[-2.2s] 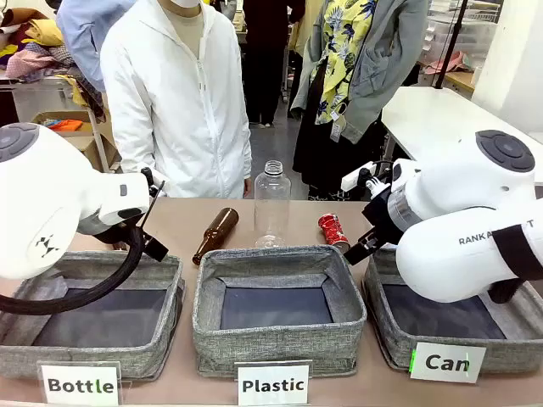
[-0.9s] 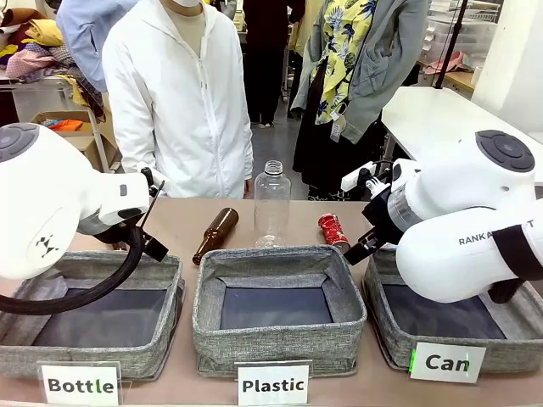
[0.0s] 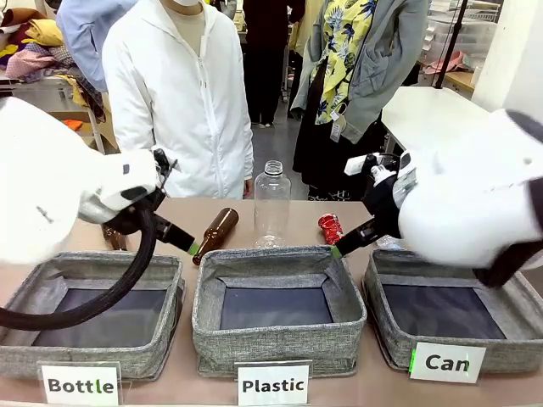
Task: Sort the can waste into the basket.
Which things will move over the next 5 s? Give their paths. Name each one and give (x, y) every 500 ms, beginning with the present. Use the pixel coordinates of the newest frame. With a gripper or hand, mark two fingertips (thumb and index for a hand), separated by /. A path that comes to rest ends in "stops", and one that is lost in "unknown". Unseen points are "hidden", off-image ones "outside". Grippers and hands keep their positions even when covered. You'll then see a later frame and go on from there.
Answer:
small plastic bottle with pink label: (384, 231) (384, 231) (384, 231) (384, 231) (384, 231) (384, 231) (384, 231) (384, 231) (381, 226) (347, 210) (299, 267)
hand on the right: (246, 190)/(247, 197) (246, 190)/(247, 197) (246, 190)/(247, 197) outside outside outside outside (367, 226)/(394, 228) (362, 222)/(390, 222) (331, 202)/(361, 212) (296, 240)/(320, 257)
robot's left gripper: (196, 249)/(166, 233) (142, 225)/(127, 228) outside outside outside stops
robot's right gripper: (366, 239)/(336, 252) (412, 229)/(400, 210) (528, 232)/(532, 195) outside outside outside (449, 192)/(419, 178) (427, 195)/(394, 192) (442, 200)/(410, 196) outside/(529, 222) (538, 231)/(514, 213)

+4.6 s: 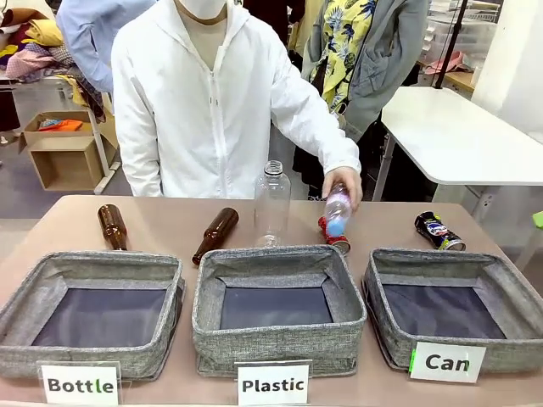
red soda can: (334, 233) (334, 233) (334, 233) (334, 233) (334, 233) (334, 233) (334, 233) (336, 234) (339, 236) (342, 233) (367, 213)
small plastic bottle with pink label: (339, 207) (289, 282) (309, 305) stops
brown glass bottle: (113, 228) (113, 228) (113, 228) (113, 228) (113, 228) (113, 228) (113, 228) (113, 228) (113, 228) (124, 209) (115, 205)
hand on the left: outside outside outside outside outside outside (186, 195)/(179, 202) (160, 188)/(154, 198) (132, 209)/(118, 217) (128, 194)/(117, 212) (112, 181)/(107, 214)
hand on the right: (324, 198)/(354, 209) (288, 250)/(311, 269) (308, 152)/(312, 161) outside outside outside outside outside outside outside outside
robot's right gripper: outside/(538, 221) (521, 226)/(498, 208) (431, 202)/(406, 192) (464, 203)/(438, 193) (396, 214)/(364, 212) (368, 217)/(334, 218) (355, 231)/(322, 233) (344, 242)/(332, 244) (337, 244)/(337, 244) (343, 243)/(335, 243) (366, 219)/(358, 220)

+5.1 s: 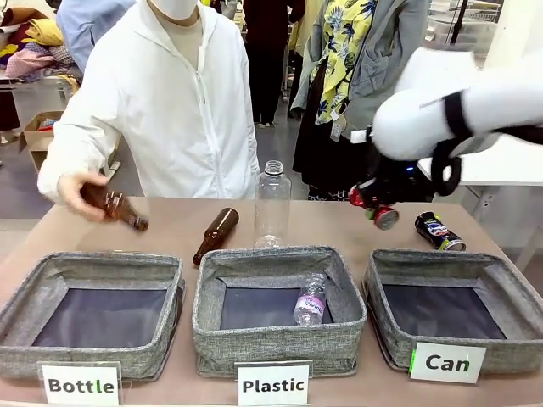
red soda can: (373, 208) (442, 230) (471, 278) (470, 298) (468, 318) (467, 326) stops
large clear plastic bottle: (271, 207) (271, 207) (271, 207) (271, 207) (271, 207) (271, 207) (271, 207) (273, 208) (274, 228) (275, 254) (277, 279)
brown glass bottle: (112, 205) (103, 305) (125, 307) (115, 311) (106, 315) (84, 322) (82, 323) (93, 318) (93, 318) (90, 319) (87, 321)
hand on the left: (108, 181)/(103, 215) (104, 268)/(87, 299) (107, 241)/(117, 254) (150, 216)/(158, 228) (193, 191)/(199, 203) (214, 177)/(221, 188) (240, 169)/(240, 179) (270, 194)/(265, 213) (275, 217)/(272, 241) (275, 237)/(273, 265) (274, 258)/(275, 289)
robot's left gripper: outside outside outside outside outside (32, 209)/(37, 249) (27, 202)/(35, 244) stops
robot's right gripper: (378, 216)/(370, 217) (449, 243)/(446, 247) (473, 273)/(487, 291) (473, 270)/(489, 290) (463, 262)/(469, 280) (454, 259)/(440, 243) (432, 215)/(435, 173) (434, 224)/(434, 184) (436, 224)/(435, 184) (450, 208)/(426, 190) (479, 213)/(443, 205)

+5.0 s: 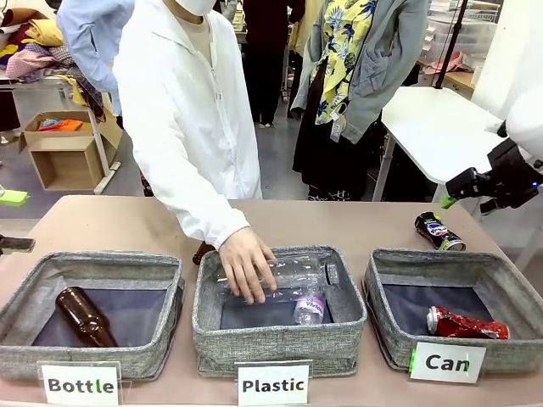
black Pepsi can: (440, 232) (440, 232) (440, 232) (439, 232) (439, 233) (438, 233) (436, 232) (447, 201) (449, 225) (462, 243) (468, 261)
brown glass bottle: (216, 234) (216, 234) (216, 234) (216, 234) (216, 234) (216, 234) (218, 235) (198, 225) (143, 229) (139, 273) (135, 308)
hand on the left: (274, 258)/(275, 289) (249, 193)/(253, 211) (233, 157)/(239, 166) (230, 168)/(235, 177) (227, 185)/(228, 195) (224, 203)/(221, 213) (228, 237)/(220, 248) (199, 222)/(199, 234) (144, 213)/(132, 241) (141, 233)/(133, 256) (149, 237)/(145, 256)
robot's left gripper: (27, 202)/(35, 244) (27, 203)/(35, 244) (27, 203)/(35, 244) (27, 203)/(35, 244) (27, 203)/(35, 244) (27, 203)/(35, 244) (27, 203)/(35, 244) (27, 203)/(35, 244) (27, 203)/(35, 244) outside outside
robot's right gripper: (479, 213)/(443, 205) (485, 218)/(449, 222) (465, 215)/(433, 221) (444, 226)/(414, 229) (439, 232)/(419, 233) (434, 237)/(423, 237) (435, 236)/(422, 236) (443, 202)/(431, 205) (437, 229)/(437, 237) (456, 262)/(467, 273) (455, 259)/(469, 272)

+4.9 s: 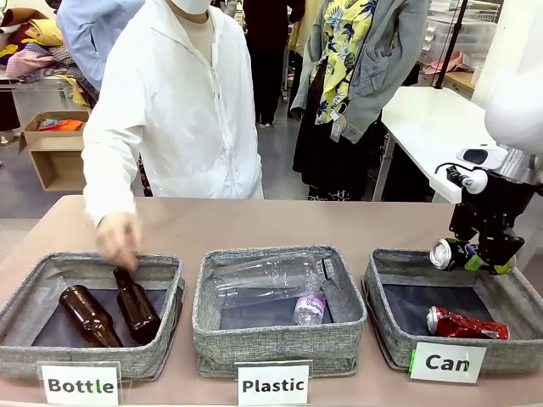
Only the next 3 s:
black Pepsi can: (472, 257) (454, 279) (440, 297) stops
brown glass bottle: (137, 308) (130, 309) stops
hand on the left: (139, 248)/(134, 269) (190, 191)/(190, 205) (231, 145)/(235, 154) (232, 148)/(238, 157) (230, 151)/(235, 160) (229, 162)/(231, 172) (225, 181)/(222, 191)
robot's left gripper: outside outside outside (52, 272)/(44, 315) (68, 239)/(69, 285) (68, 256)/(64, 301) (68, 256)/(64, 301)
robot's right gripper: (456, 260)/(467, 271) (453, 257)/(473, 276) (445, 254)/(469, 276) (430, 230)/(448, 217) (424, 205)/(438, 170) (425, 211)/(440, 180) (425, 211)/(440, 180)

